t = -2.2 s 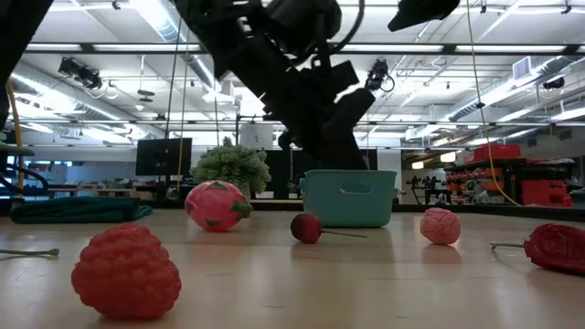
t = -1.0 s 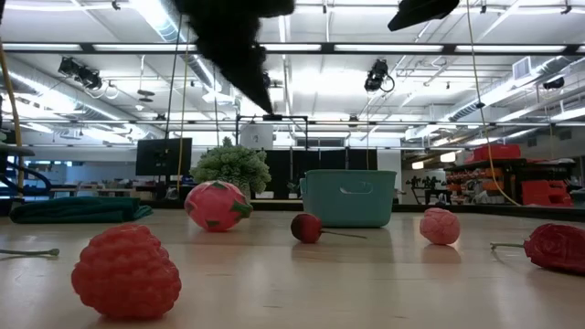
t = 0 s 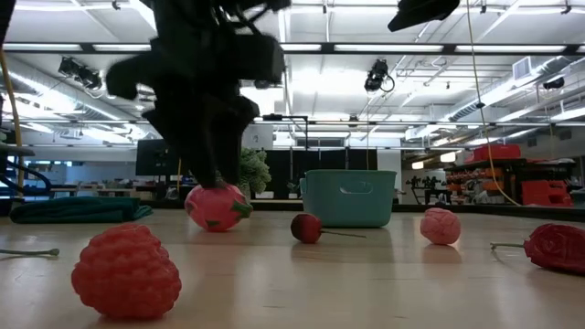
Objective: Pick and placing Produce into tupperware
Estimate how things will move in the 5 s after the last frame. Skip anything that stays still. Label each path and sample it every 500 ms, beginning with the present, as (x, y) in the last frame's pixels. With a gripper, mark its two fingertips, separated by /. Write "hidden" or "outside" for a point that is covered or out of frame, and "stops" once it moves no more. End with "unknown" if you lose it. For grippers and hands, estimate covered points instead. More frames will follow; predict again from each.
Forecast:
pink dragon fruit: (218, 207) (210, 206) (261, 188) (311, 170) (352, 160) (353, 174) (347, 169) (350, 198) stops
robot's left gripper: (236, 184)/(216, 188) (231, 223)/(212, 231) (251, 197)/(236, 203) (356, 106)/(363, 107) (362, 171)/(379, 172) (363, 178)/(379, 182) (349, 168)/(362, 172) (338, 161)/(349, 165) (225, 95)/(228, 107) (157, 69)/(166, 78) (78, 91)/(94, 96)
robot's right gripper: (399, 10)/(390, 29) (399, 10)/(390, 29) (399, 10)/(389, 29) (400, 10)/(390, 29) (399, 10)/(390, 29) (399, 10)/(390, 29) (400, 10)/(390, 29) (400, 10)/(390, 29) (402, 13)/(391, 31) (405, 18)/(395, 36) (402, 15)/(397, 39)

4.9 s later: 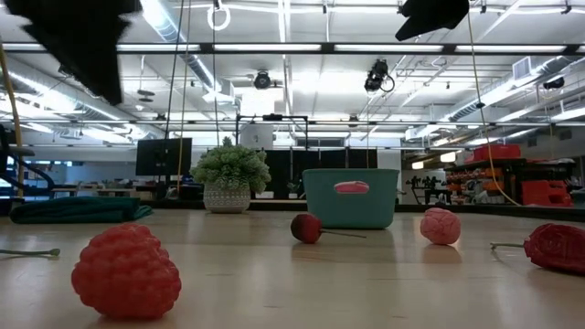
robot's left gripper: (102, 96)/(117, 104) outside/(14, 83) outside outside outside outside outside (25, 52)/(23, 48) (33, 125)/(23, 115) (10, 184)/outside outside

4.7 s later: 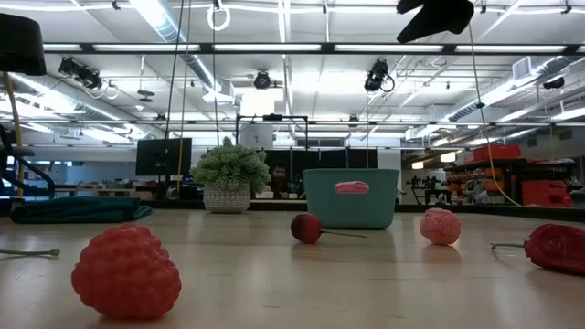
small peach-coloured fruit: hidden hidden hidden hidden (37, 194) (227, 118) (317, 136) hidden hidden hidden hidden
robot's left gripper: outside outside outside outside (62, 198)/(64, 195) (254, 117)/(257, 113) (317, 131)/(321, 127) (367, 171)/(374, 168) (363, 174)/(376, 168) (335, 112)/(346, 105) (275, 6)/outside
robot's right gripper: (398, 12)/(399, 41) (398, 13)/(399, 41) (398, 13)/(399, 41) (398, 13)/(399, 41) (398, 13)/(399, 41) (395, 8)/(395, 37) (390, 12)/(393, 36) (392, 14)/(394, 38) (393, 15)/(395, 39) (464, 39)/(459, 74) outside

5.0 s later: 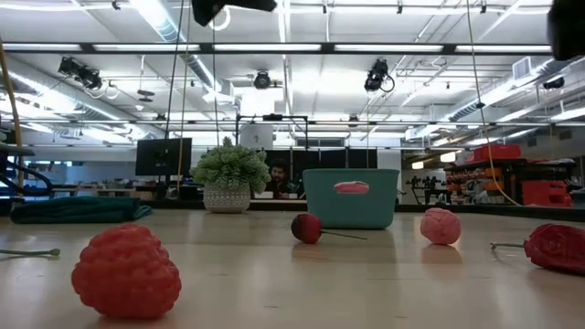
robot's left gripper: (275, 6)/outside (260, 3)/outside (266, 12)/(267, 6) (258, 24)/(258, 19) (256, 25)/(256, 20) (255, 26)/(255, 21) (255, 26)/(255, 21) (255, 26)/(255, 21) (256, 26)/(256, 22) (261, 32)/(261, 28) (261, 32)/(261, 28)
robot's right gripper: outside outside (553, 23)/(540, 88) outside outside outside outside outside (494, 135)/(494, 135) (354, 119)/(355, 119) (364, 167)/(365, 168)

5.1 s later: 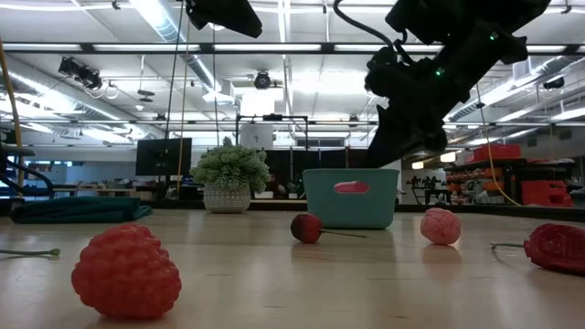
wrinkled red pepper: (558, 248) (558, 248) (558, 248) (558, 248) (548, 245) (531, 242) (530, 242) (507, 235) hidden hidden hidden
round pink textured fruit: (441, 226) (441, 226) (441, 226) (441, 226) (441, 226) (441, 226) (441, 226) (409, 228) stops
robot's right gripper: (363, 167)/(366, 168) (364, 137)/(367, 150) outside outside (583, 122)/(545, 165) (505, 251)/(495, 255) (492, 248)/(488, 250) (466, 239)/(466, 239) (386, 84)/(388, 86) (345, 162)/(347, 162) (344, 168)/(350, 171)

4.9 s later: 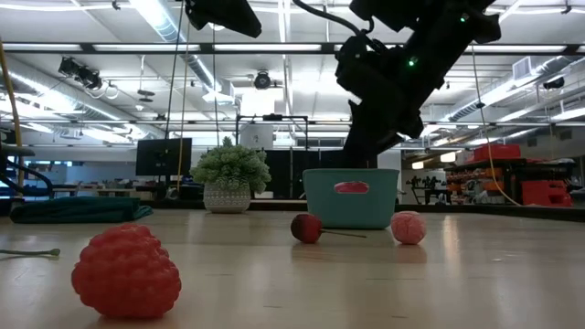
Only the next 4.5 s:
pink dragon fruit: (350, 200) (360, 200) (370, 201) (375, 201) (358, 200) (347, 200) stops
teal plastic basket: (351, 198) (360, 198) (370, 198) (374, 198) (358, 198) (348, 198) stops
robot's right gripper: (341, 165)/(348, 166) (408, 138)/(403, 155) (445, 109)/(435, 126) (439, 221)/(435, 221) (372, 231)/(385, 229) (403, 240)/(409, 237) (389, 218)/(392, 219) (329, 109)/(334, 113) (345, 179)/(351, 181) (340, 168)/(349, 172)

